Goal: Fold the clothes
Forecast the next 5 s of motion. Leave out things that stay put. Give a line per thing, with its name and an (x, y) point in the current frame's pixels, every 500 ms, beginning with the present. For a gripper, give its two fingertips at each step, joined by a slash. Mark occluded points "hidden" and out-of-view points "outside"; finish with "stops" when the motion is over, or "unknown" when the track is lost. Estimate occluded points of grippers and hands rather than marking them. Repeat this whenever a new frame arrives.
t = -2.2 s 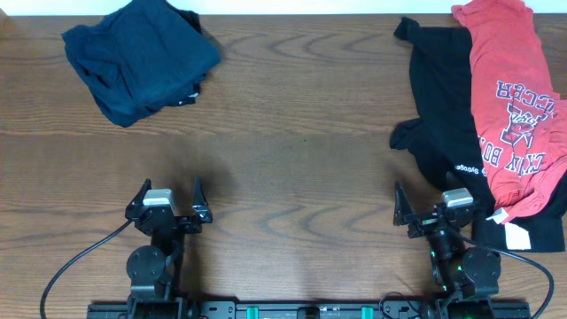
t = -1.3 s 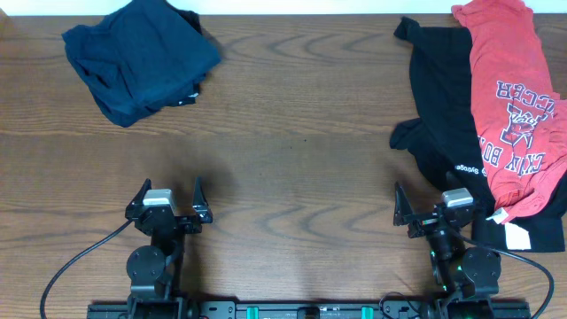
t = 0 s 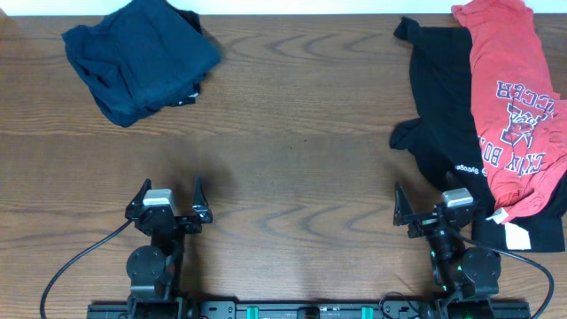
robot's left gripper: (152, 182)/(198, 178) (152, 182)/(198, 178) (152, 182)/(198, 178) (152, 182)/(198, 178) (152, 182)/(198, 178) (152, 182)/(198, 178) (156, 181)/(201, 178) (159, 168)/(206, 167) (175, 133)/(223, 139) (228, 125)/(269, 142) (245, 133)/(282, 150)
robot's right gripper: (398, 183)/(445, 174) (398, 183)/(445, 174) (398, 183)/(445, 174) (398, 183)/(445, 174) (398, 183)/(445, 174) (398, 183)/(445, 174) (400, 179)/(448, 168) (406, 163)/(457, 152) (401, 123)/(450, 117) (414, 104)/(460, 106) (511, 143)/(549, 178)

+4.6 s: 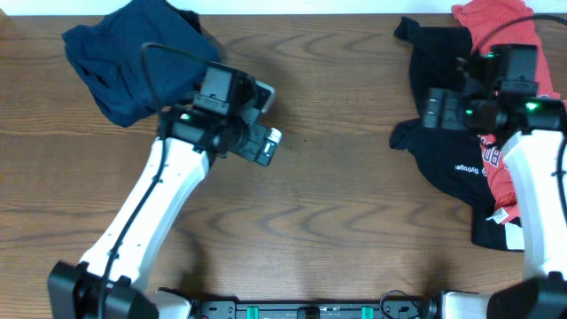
red printed T-shirt: (516, 111) (516, 111) (516, 111) (516, 111) (511, 91) (470, 79) (423, 87) (390, 100) (379, 115) stops
black shirt with white logo: (472, 142) (472, 142) (472, 142) (472, 142) (472, 142) (478, 141) (475, 142) (465, 145) (463, 146) stops
robot's left gripper: (237, 127)/(276, 145) (245, 132)/(282, 150) (247, 127)/(284, 145) (247, 127)/(284, 145) (248, 126)/(284, 143) (216, 105)/(259, 120) (211, 108)/(254, 122) (184, 107)/(230, 113) (174, 108)/(220, 110) (202, 112)/(245, 119) (254, 121)/(290, 133)
robot's right gripper: (429, 109)/(476, 117) (524, 153)/(557, 187) (509, 177)/(536, 203) (514, 201)/(516, 203) (523, 145)/(523, 145) (401, 78)/(401, 78) (301, 104)/(301, 104) (268, 105)/(269, 105) (312, 116)/(355, 106) (441, 115)/(465, 119) (447, 139)/(447, 139)

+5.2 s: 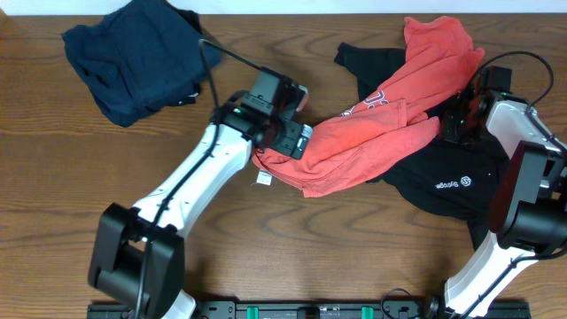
black shirt with white logo: (460, 148) (460, 148) (460, 148) (460, 148) (475, 152) (483, 156) (479, 157) (479, 158) (491, 156) (513, 155) (523, 159)
robot's left gripper: (271, 126)/(306, 140) (302, 143)/(327, 158) (309, 147)/(310, 148) (300, 139)/(300, 139) (298, 135)/(299, 135) (298, 134)/(298, 135) (290, 131)/(291, 131) stops
robot's right gripper: (449, 139)/(449, 139) (449, 134)/(449, 134) (449, 133)/(449, 133) (472, 129)/(472, 129) (535, 147)/(535, 147) outside (472, 112)/(491, 124) (435, 132)/(452, 138) (484, 115)/(502, 122) (559, 137)/outside (555, 102)/outside

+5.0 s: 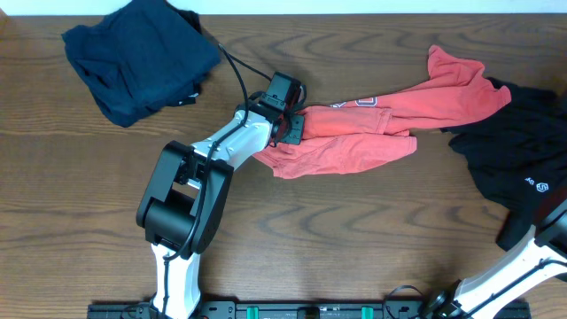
robot's right gripper: (555, 102)/outside (491, 121)/(496, 125) (506, 124)/(506, 124) (538, 107)/(539, 108) outside (508, 88)/(518, 97) (474, 83)/(486, 88) (489, 112)/(510, 118) (462, 158)/(483, 167) (475, 176)/(494, 189) (499, 183)/(513, 199)

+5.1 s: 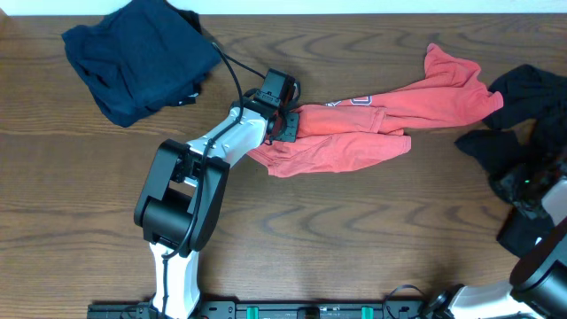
red printed T-shirt: (379, 117) (379, 117) (369, 121) (356, 127) (356, 127) (356, 126) (356, 123) (361, 121) (369, 120) (381, 136) (393, 152)
black shirt with white logo: (531, 155) (539, 160) stops
robot's left gripper: (283, 129)/(284, 129) (283, 129)/(284, 129) (280, 132)/(282, 132) (245, 124)/(263, 125) (239, 132)/(259, 133) (237, 144)/(257, 147) (236, 146)/(256, 150) (238, 142)/(257, 146) (236, 138)/(256, 144) (221, 126)/(244, 132) (218, 126)/(241, 133)
robot's right gripper: (507, 182)/(520, 199) (557, 202)/(564, 224) outside (445, 96)/(477, 109) (368, 132)/(398, 131) (376, 146)/(395, 145) (391, 149)/(391, 149) (423, 83)/(423, 83) (425, 73)/(425, 73) (481, 74)/(481, 74) (479, 74)/(479, 74)

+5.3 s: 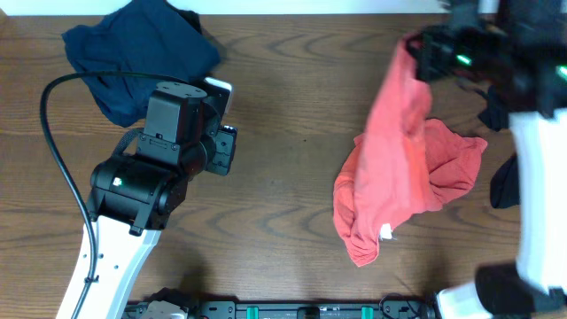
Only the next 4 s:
red printed T-shirt: (400, 162) (378, 150) (356, 138) (363, 152) (360, 157) stops
robot's left gripper: (207, 126)/(230, 132) (205, 126)/(229, 132) (210, 126)/(233, 132) (207, 122)/(230, 127) (205, 121)/(229, 126) (271, 144)/(288, 156) (292, 151)/(305, 164) (285, 153)/(299, 169) (285, 141)/(299, 157)
robot's right gripper: (392, 39)/(392, 39) (305, 47)/(305, 47) (268, 39)/(268, 39) (242, 82)/(242, 82) (247, 80)/(272, 72) (376, 40)/(408, 42) (380, 45)/(412, 47) stops

